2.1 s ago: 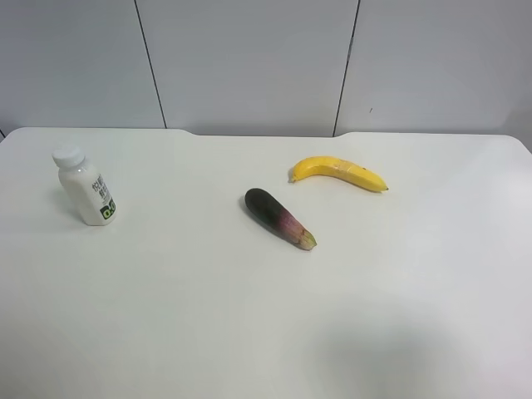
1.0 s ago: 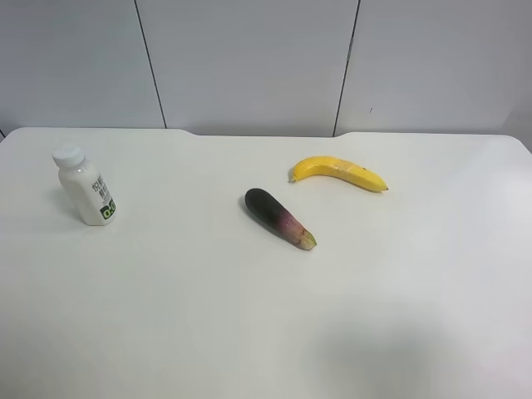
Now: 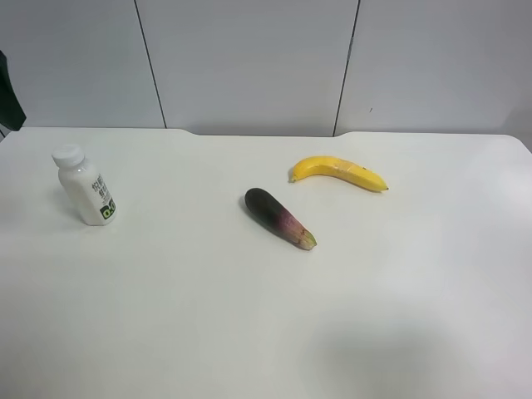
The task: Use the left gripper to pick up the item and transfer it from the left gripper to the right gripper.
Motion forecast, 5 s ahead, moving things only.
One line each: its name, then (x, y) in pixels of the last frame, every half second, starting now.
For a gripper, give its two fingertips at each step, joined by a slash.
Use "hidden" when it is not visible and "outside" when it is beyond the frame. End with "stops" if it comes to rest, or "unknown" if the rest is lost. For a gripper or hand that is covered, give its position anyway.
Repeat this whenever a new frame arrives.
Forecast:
white milk bottle: (86, 188) (86, 188) (86, 188) (86, 188) (86, 188) (86, 188) (88, 181) (101, 132) (159, 113) (208, 134) (226, 148)
left gripper: (0, 129)/(18, 130) (14, 144)/(48, 144) (29, 159)/(77, 159) (43, 175)/(106, 173) (51, 183)/(112, 182) (55, 185)/(105, 183) (60, 177)/(98, 174) (75, 134)/(111, 121) (131, 116)/(165, 93) (178, 134)/(214, 111) (194, 148)/(229, 123)

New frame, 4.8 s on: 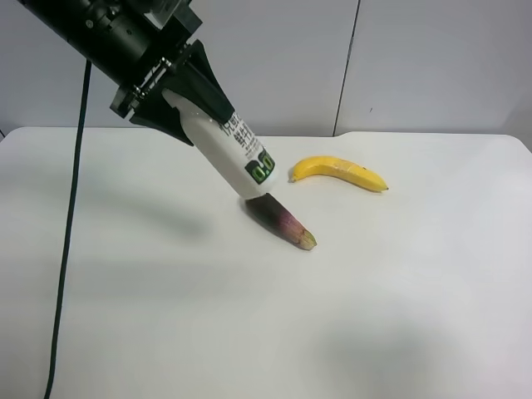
white milk bottle: (224, 146) (228, 150) (232, 155) (235, 159) (235, 159) (238, 154) (240, 150) (240, 150) (239, 154) stops
left gripper: (193, 145)/(228, 121) (196, 150)/(230, 125) (199, 155)/(233, 128) (202, 159)/(235, 132) (202, 160)/(235, 132) (206, 156)/(239, 128) (210, 153)/(241, 124) (210, 152)/(242, 123) (206, 157)/(241, 127) (200, 159)/(246, 121) (194, 155)/(242, 113)
right gripper: outside outside outside (360, 166)/(410, 101) (260, 185)/(300, 111) (224, 206)/(266, 122) (213, 214)/(256, 126) (214, 202)/(249, 136) (221, 189)/(250, 141) (222, 194)/(251, 144) (222, 197)/(251, 146)

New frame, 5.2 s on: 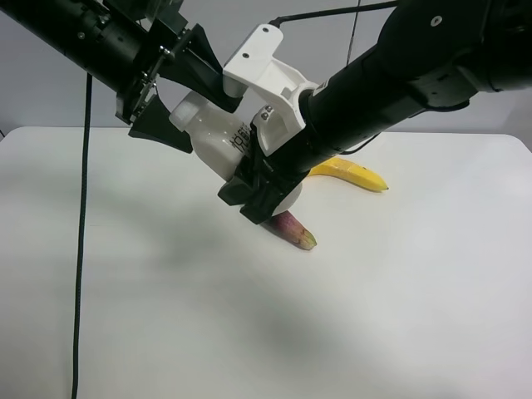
white milk bottle: (239, 157) (239, 159) (239, 159) (239, 159) (239, 159) (241, 155) (270, 142) (351, 132) (396, 138) (421, 185) (436, 224)
left gripper: (191, 151)/(237, 109) (136, 111)/(170, 64) outside outside outside outside outside outside outside outside outside
right gripper: (222, 197)/(251, 146) (222, 199)/(251, 148) (222, 199)/(251, 148) (222, 199)/(251, 148) (222, 199)/(251, 148) (223, 196)/(254, 145) (244, 182)/(278, 133) (320, 167)/(350, 125) (366, 168)/(394, 131) (389, 208)/(416, 176) (404, 241)/(430, 213)

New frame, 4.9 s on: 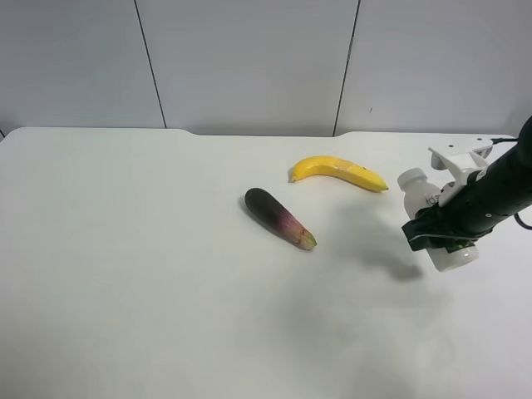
white milk bottle: (439, 221) (428, 233) (418, 245) (411, 253) stops
right gripper: (407, 239)/(433, 210) (397, 248)/(422, 220) (389, 250)/(418, 218) (388, 225)/(438, 180) (435, 201)/(490, 160) (500, 231)/(530, 191) outside outside outside outside outside

